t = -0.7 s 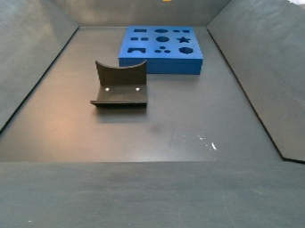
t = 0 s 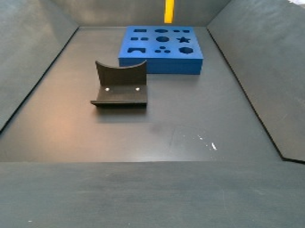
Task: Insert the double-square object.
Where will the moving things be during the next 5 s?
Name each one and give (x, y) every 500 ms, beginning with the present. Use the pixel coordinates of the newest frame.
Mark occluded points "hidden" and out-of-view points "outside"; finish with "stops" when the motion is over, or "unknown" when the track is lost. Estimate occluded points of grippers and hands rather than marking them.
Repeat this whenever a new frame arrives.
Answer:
yellow double-square peg: (169, 10) (167, 12) (164, 14) (162, 15) (152, 15) (146, 14) (142, 14) (138, 15) (137, 16) (138, 17) (140, 18)

